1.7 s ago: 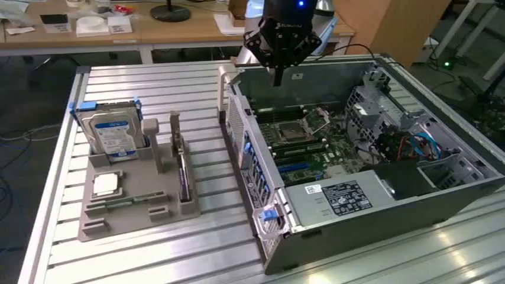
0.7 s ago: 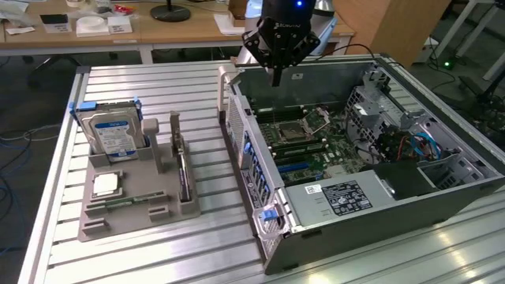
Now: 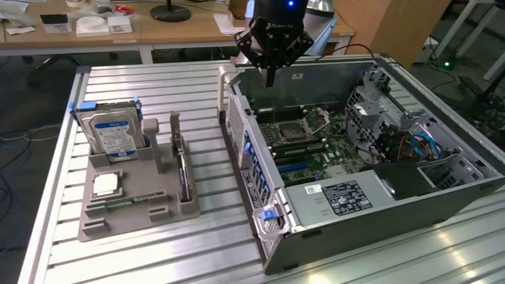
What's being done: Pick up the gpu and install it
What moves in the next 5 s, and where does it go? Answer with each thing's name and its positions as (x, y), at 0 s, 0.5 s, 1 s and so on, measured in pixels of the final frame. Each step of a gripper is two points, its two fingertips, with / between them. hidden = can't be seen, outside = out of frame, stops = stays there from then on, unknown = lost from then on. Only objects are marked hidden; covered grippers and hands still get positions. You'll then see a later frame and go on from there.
black two-finger gripper: (267, 87)/(271, 87) (263, 87)/(267, 87) (259, 88)/(263, 88) (255, 88)/(259, 88) (251, 88)/(255, 88) (246, 89)/(250, 89) (240, 89)/(244, 89) (234, 90)/(238, 90) (229, 90)/(233, 90) (223, 91)/(227, 91) (215, 91)/(219, 91)

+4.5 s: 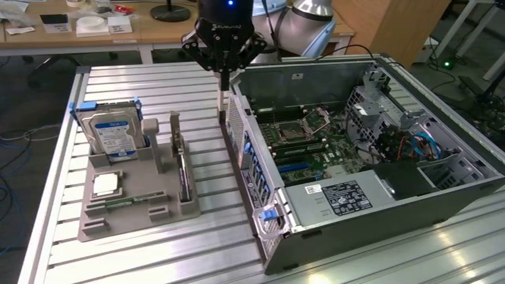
black two-finger gripper: (223, 91)/(227, 91) (215, 91)/(219, 91) (208, 92)/(211, 92) (200, 92)/(204, 92) (192, 93)/(196, 93) (184, 94)/(188, 94) (177, 95)/(181, 95) (170, 96)/(175, 96) (164, 96)/(168, 96) stops

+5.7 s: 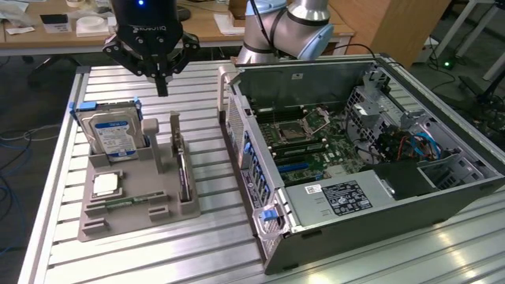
black two-finger gripper: (161, 96)/(166, 96) (157, 96)/(170, 96) (150, 97)/(176, 95) (145, 97)/(180, 94) (141, 98)/(183, 94) (140, 101)/(182, 97) (141, 105)/(183, 101) (142, 109)/(184, 104) (144, 113)/(185, 108) (145, 117)/(185, 113) (146, 122)/(186, 117)

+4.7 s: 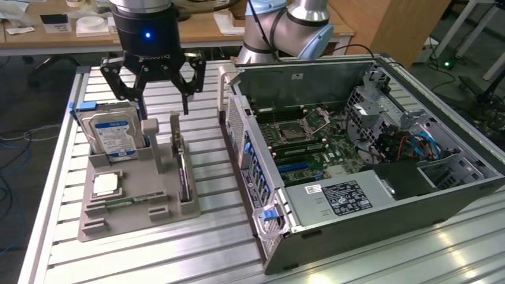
black two-finger gripper: (145, 119)/(185, 114) (147, 125)/(186, 119) (148, 129)/(187, 124) (149, 133)/(188, 128) (151, 137)/(189, 131) (152, 140)/(190, 135) (153, 143)/(191, 137) (154, 145)/(192, 139) (155, 147)/(192, 141) (155, 151)/(193, 144) (156, 155)/(193, 148)

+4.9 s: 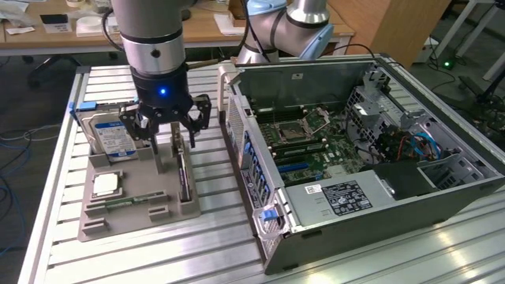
black two-finger gripper: (156, 154)/(193, 148) (157, 158)/(193, 151) (158, 161)/(194, 155) (160, 165)/(195, 159) (161, 169)/(196, 163) (162, 172)/(196, 165) (163, 175)/(197, 168) (165, 177)/(198, 171) stops

